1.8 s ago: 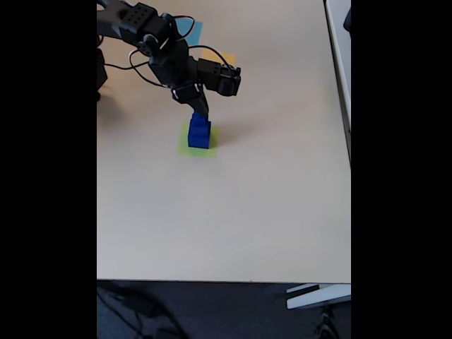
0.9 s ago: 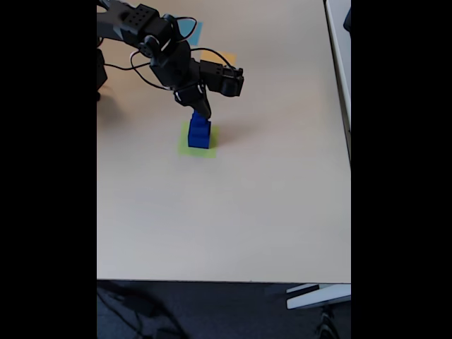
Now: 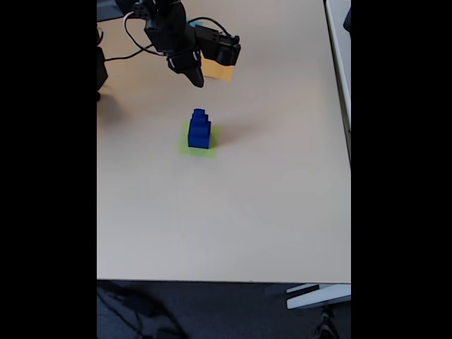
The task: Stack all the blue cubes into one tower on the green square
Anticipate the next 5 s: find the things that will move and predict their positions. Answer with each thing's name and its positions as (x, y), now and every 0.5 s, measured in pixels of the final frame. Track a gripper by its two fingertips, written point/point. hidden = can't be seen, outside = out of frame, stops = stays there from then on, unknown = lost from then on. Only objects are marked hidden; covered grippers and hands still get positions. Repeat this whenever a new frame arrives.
gripper: (203, 85)/(203, 85) (195, 94)/(195, 94) (194, 99)/(194, 99) (195, 104)/(195, 104) (193, 107)/(193, 107) (193, 109)/(193, 109) (193, 110)/(193, 110) (194, 110)/(194, 110) (195, 112)/(195, 112) stops

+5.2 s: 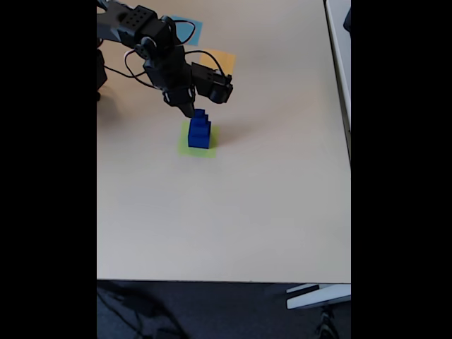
gripper: (194, 115)/(194, 115) (194, 115)/(194, 115) (193, 116)/(193, 116) (195, 116)/(195, 116) (195, 116)/(195, 116) (196, 116)/(196, 116) (198, 114)/(198, 114) (198, 114)/(198, 114) (191, 108)/(191, 108) (208, 89)/(208, 89) (228, 97)/(228, 97)

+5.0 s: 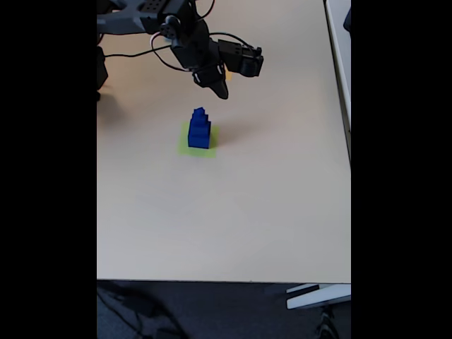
gripper: (228, 97)/(228, 97) (221, 111)/(221, 111) (223, 110)/(223, 110) (224, 106)/(224, 106) (218, 107)/(218, 107) (214, 111)/(214, 111) (213, 112)/(213, 112) (211, 114)/(211, 114) (209, 114)/(209, 114) (209, 115)/(209, 115) (237, 86)/(237, 86)

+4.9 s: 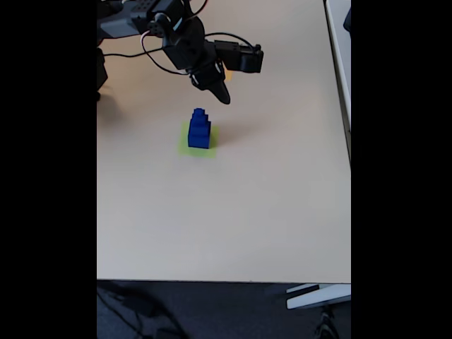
gripper: (229, 102)/(229, 102) (214, 70)/(214, 70) (192, 80)/(192, 80) (184, 89)/(184, 89) (184, 90)/(184, 90) (191, 87)/(191, 87) (198, 85)/(198, 85) (201, 85)/(201, 85) (207, 73)/(207, 73) (198, 57)/(198, 57) (176, 55)/(176, 55)

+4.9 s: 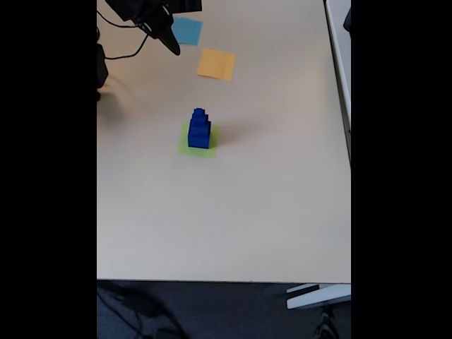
gripper: (180, 54)/(180, 54) (164, 61)/(164, 61) (160, 71)/(160, 71) (159, 80)/(159, 80) (158, 86)/(158, 86) (153, 90)/(153, 90) stops

